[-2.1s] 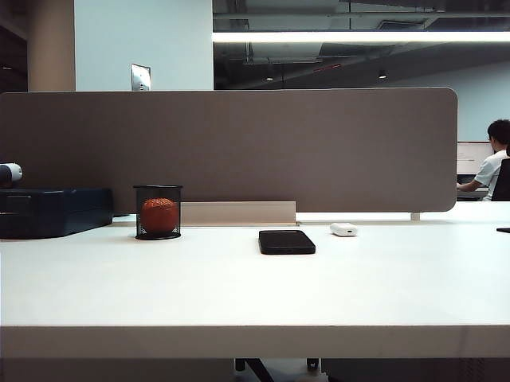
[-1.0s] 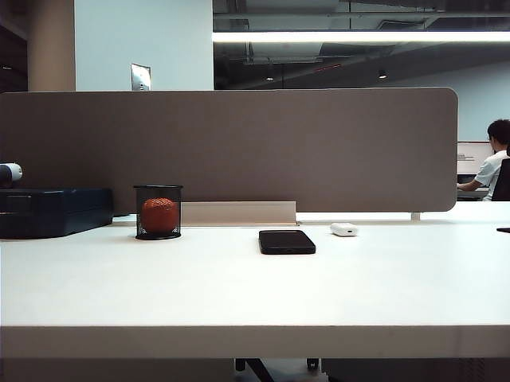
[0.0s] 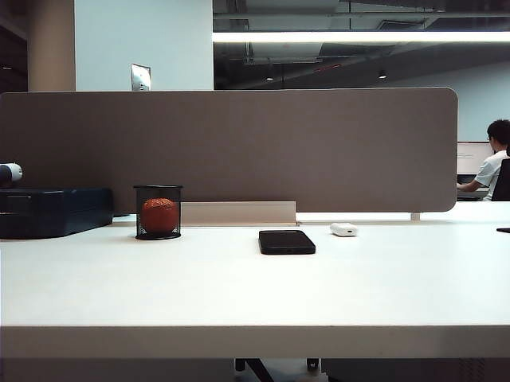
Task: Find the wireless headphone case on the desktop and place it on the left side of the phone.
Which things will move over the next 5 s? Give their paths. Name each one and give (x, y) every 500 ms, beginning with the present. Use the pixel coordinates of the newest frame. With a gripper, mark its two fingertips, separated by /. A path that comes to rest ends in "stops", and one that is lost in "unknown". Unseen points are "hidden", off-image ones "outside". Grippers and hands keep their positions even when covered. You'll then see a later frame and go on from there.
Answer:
black robot gripper: outside outside outside outside outside (376, 33)/(381, 37) (349, 104)/(364, 107) (329, 166)/(363, 169) (316, 204)/(356, 205) (321, 216)/(362, 216) (324, 224)/(364, 224)

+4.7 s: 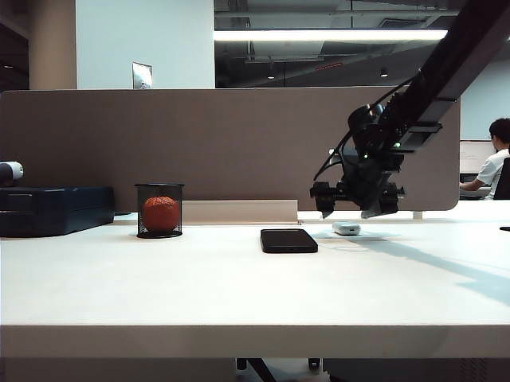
white wireless headphone case: (344, 229) (346, 229) (349, 228) (352, 228) (353, 229) (354, 212) (345, 186) (267, 165) (218, 177) (220, 226) (217, 238)
black robot gripper: (323, 218)/(363, 217) (325, 229)/(364, 228) (330, 232)/(365, 232) (335, 232)/(365, 231) (339, 233)/(366, 231) (338, 218)/(366, 215) (326, 191)/(355, 191) (246, 169)/(277, 173) (197, 181)/(229, 185) (203, 231)/(234, 231) (199, 242)/(239, 242)

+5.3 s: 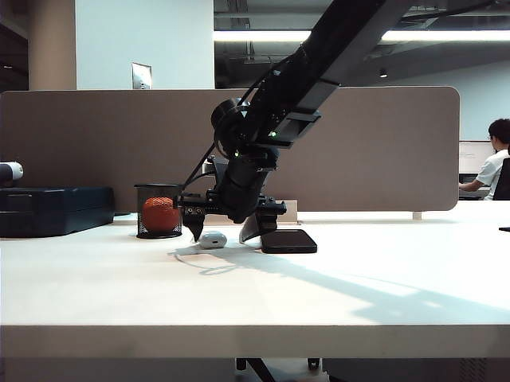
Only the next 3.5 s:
black robot gripper: (194, 242)/(241, 242) (205, 212)/(253, 208) (256, 139)/(282, 134) outside outside outside outside outside

